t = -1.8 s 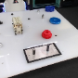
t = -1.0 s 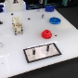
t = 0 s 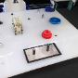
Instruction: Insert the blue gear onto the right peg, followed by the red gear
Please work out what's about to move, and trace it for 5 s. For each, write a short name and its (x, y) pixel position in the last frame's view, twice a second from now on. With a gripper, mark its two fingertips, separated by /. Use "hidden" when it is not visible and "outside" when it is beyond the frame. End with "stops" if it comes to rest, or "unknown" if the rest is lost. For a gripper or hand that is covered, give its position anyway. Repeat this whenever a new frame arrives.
blue gear: (55, 21) (55, 21) (55, 21) (56, 21) (56, 21) (57, 18) (57, 15) (59, 17) (59, 23) (57, 32) (53, 39)
gripper: (52, 11)/(69, 11) (47, 20)/(63, 19) (45, 25)/(60, 24) (46, 25)/(60, 24) (48, 25)/(58, 24) (50, 19)/(61, 18) (48, 17)/(61, 16) (49, 18)/(64, 17) (47, 23)/(64, 21) (43, 33)/(62, 31) (38, 44)/(57, 42)

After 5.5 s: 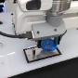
blue gear: (49, 45) (48, 49) (48, 50) stops
red gear: hidden hidden (47, 34) (47, 34) (47, 34) (47, 34) (47, 34) (47, 34) (49, 31) (51, 30) (53, 35)
gripper: (34, 49)/(52, 47) (33, 56)/(50, 54) (34, 50)/(56, 48) (35, 38)/(61, 35) (36, 35)/(58, 33) (32, 39)/(52, 36) (31, 40)/(51, 37) (36, 39)/(46, 38) (39, 34)/(49, 33) (39, 32)/(51, 31) (42, 37)/(55, 36)

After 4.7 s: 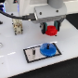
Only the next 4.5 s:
red gear: (51, 31) (54, 38) (53, 40) (52, 41) (52, 42) (51, 43) (50, 44) (50, 44) (50, 44) (50, 43)
gripper: (40, 33)/(52, 32) (42, 41)/(55, 39) (39, 49)/(52, 47) (39, 48)/(52, 46) (39, 46)/(52, 45) (38, 49)/(51, 47) (38, 48)/(51, 46) (37, 48)/(50, 46) (37, 48)/(50, 47) (37, 46)/(50, 45)

